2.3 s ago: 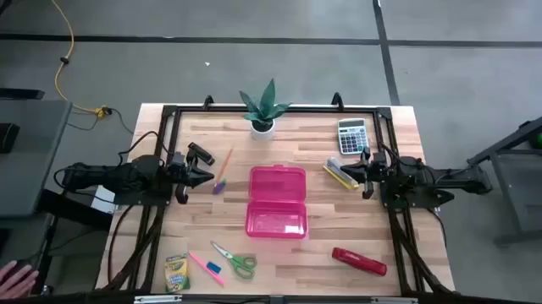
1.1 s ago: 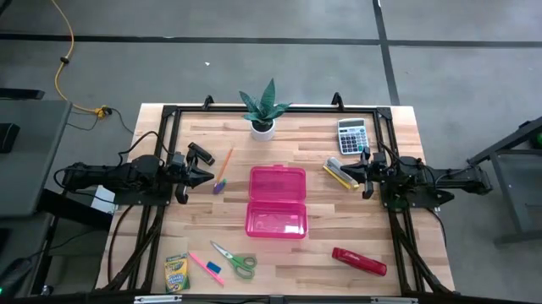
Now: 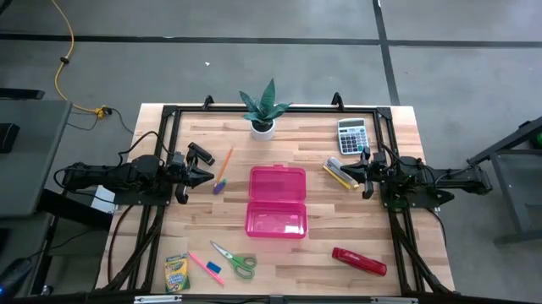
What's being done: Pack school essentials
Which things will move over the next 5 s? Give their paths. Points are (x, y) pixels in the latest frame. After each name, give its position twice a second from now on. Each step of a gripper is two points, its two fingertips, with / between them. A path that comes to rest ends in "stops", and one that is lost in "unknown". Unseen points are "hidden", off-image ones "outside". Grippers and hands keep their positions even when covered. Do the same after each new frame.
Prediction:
robot's right gripper: (340, 168)/(340, 168) (340, 168)/(340, 168) (340, 168)/(340, 168) (340, 168)/(340, 168) (340, 168)/(340, 168) (340, 168)/(340, 168) (340, 168)/(340, 168) (340, 168)/(340, 168) (340, 168)/(340, 168) (340, 168)/(340, 168) (369, 139)/(369, 139)

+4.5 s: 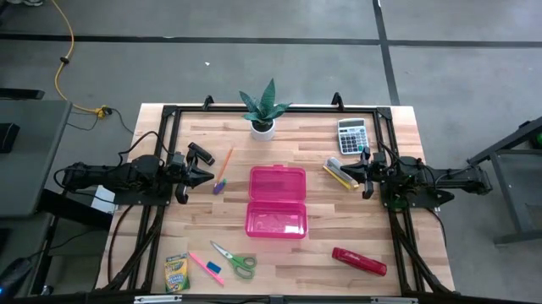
robot's left gripper: (214, 178)/(214, 178) (214, 177)/(214, 177) (202, 154)/(202, 154) (210, 153)/(210, 153) (217, 149)/(217, 149) stops
robot's right gripper: (340, 168)/(340, 168) (369, 139)/(369, 139) (358, 136)/(358, 136) (338, 128)/(338, 128) (334, 183)/(339, 179) (346, 188)/(355, 186) (341, 189)/(350, 186) (330, 190)/(339, 188) (325, 183)/(334, 182) (322, 178)/(331, 177) (328, 179)/(332, 179)

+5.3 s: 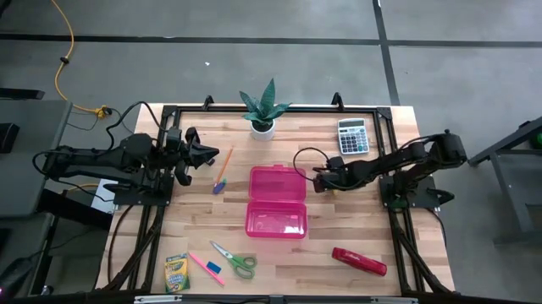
yellow pencil: (329, 178) (308, 167) (291, 164) (282, 193) (277, 217) (281, 211) stops
robot's left gripper: (219, 151)/(219, 151) (219, 151)/(219, 151) (220, 151)/(220, 151) (220, 150)/(220, 150) (220, 150)/(220, 150) (220, 151)/(220, 151) (225, 174)/(224, 179) (234, 229)/(230, 238) (243, 265)/(240, 273) (247, 264)/(244, 272) (246, 264)/(244, 269)
robot's right gripper: (329, 181)/(330, 181) (305, 170)/(305, 170) (292, 160)/(292, 160) (281, 202)/(281, 202) (285, 221)/(285, 220) (284, 226)/(286, 217) (293, 202)/(298, 189) (304, 190)/(309, 179) stops

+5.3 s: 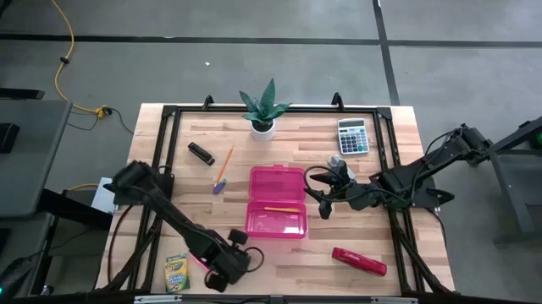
green-handled scissors: (235, 259) (232, 211) (242, 175) (253, 178) (279, 203) (272, 221) (276, 225) stops
robot's left gripper: (237, 264)/(236, 267) (235, 217)/(235, 220) (250, 171)/(250, 174) (261, 174)/(261, 177) (288, 204)/(288, 207) (285, 224)/(285, 228) (284, 221)/(283, 231) (254, 167)/(252, 179) (219, 154)/(217, 164) stops
robot's right gripper: (304, 189)/(310, 177) (304, 190)/(310, 179) (300, 189)/(305, 177) (300, 185)/(305, 174) (300, 183)/(306, 171) (301, 182)/(306, 170) (301, 182)/(306, 171) (301, 182)/(306, 171) (301, 183)/(306, 171) (317, 159)/(327, 152) (345, 174)/(356, 169)

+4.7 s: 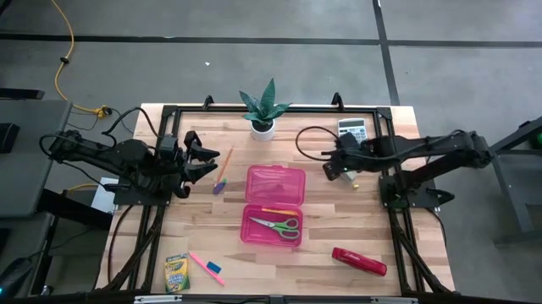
gray stapler: (341, 167) (341, 167) (341, 167) (340, 167) (328, 157) (299, 152) (279, 188) (277, 222) (285, 232) (286, 237) (286, 238)
robot's right gripper: (332, 161)/(342, 155) (344, 177)/(353, 171) (345, 177)/(353, 170) (342, 175)/(347, 171) (337, 160)/(340, 158) (302, 157)/(302, 155) (282, 182)/(282, 180) (283, 231)/(283, 229) (293, 235)/(294, 233) (294, 237)/(295, 231) (294, 230)/(293, 223)

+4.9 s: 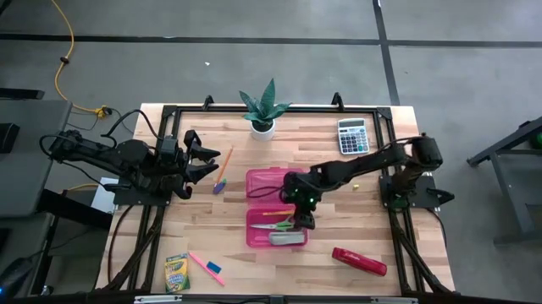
yellow pencil: (280, 213) (280, 213) (280, 213) (280, 206) (280, 200) stops
green-handled scissors: (279, 226) (279, 226) (279, 225) (280, 213) (281, 209) stops
gray stapler: (286, 238) (286, 238) (286, 238) (285, 225) (286, 219) (286, 222) (285, 225) (286, 225) (289, 224) stops
pink plastic pencil case: (276, 208) (276, 208) (276, 208) (275, 202) (275, 196) stops
robot's right gripper: (296, 228)/(295, 221) (293, 246)/(293, 245) (289, 246)/(289, 246) (286, 230)/(286, 230) (285, 209)/(285, 209) (284, 223)/(284, 223) (282, 221)/(282, 221) (263, 225)/(263, 225) (272, 227)/(272, 227) (269, 213)/(269, 213) (288, 168)/(288, 168)

